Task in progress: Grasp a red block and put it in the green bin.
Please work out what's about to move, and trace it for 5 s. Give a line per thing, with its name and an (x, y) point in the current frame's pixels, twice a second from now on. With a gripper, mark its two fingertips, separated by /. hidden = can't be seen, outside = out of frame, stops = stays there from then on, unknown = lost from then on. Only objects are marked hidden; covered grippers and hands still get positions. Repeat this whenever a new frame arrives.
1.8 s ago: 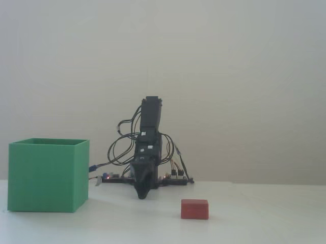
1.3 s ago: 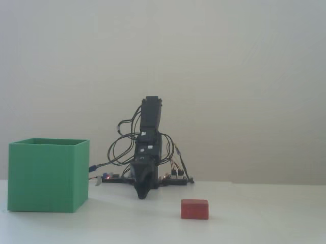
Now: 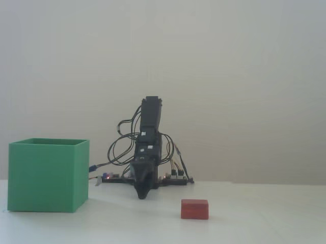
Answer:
black robot gripper: (142, 198)/(142, 197) (143, 198)/(143, 197) (165, 174)/(158, 176) (184, 157)/(172, 161) (192, 167)/(184, 168) (200, 177)/(196, 174) (200, 185)/(195, 180) (200, 194)/(195, 186) (205, 204)/(199, 196) (209, 212)/(202, 205) (207, 216)/(201, 208)

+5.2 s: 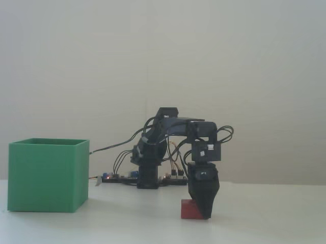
red block: (195, 209) (193, 210) (184, 156) (125, 80) (93, 90) (64, 109) (54, 101) (52, 108) hidden hidden hidden
black robot gripper: (207, 218)/(200, 210) (201, 218)/(198, 212) (190, 158)/(186, 159) (124, 72)/(128, 87) (91, 84)/(99, 100) (60, 103)/(70, 119) (49, 94)/(59, 112) (46, 102)/(57, 119) (49, 91)/(58, 113) (52, 81)/(60, 106) (97, 64)/(100, 73)

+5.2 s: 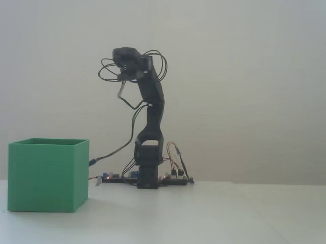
black robot gripper: (116, 57)/(117, 60) (124, 91)/(125, 94) (134, 148)/(135, 148) (145, 188)/(145, 187) (149, 198)/(149, 197) (150, 198)/(150, 197) (149, 198)/(149, 197) stops

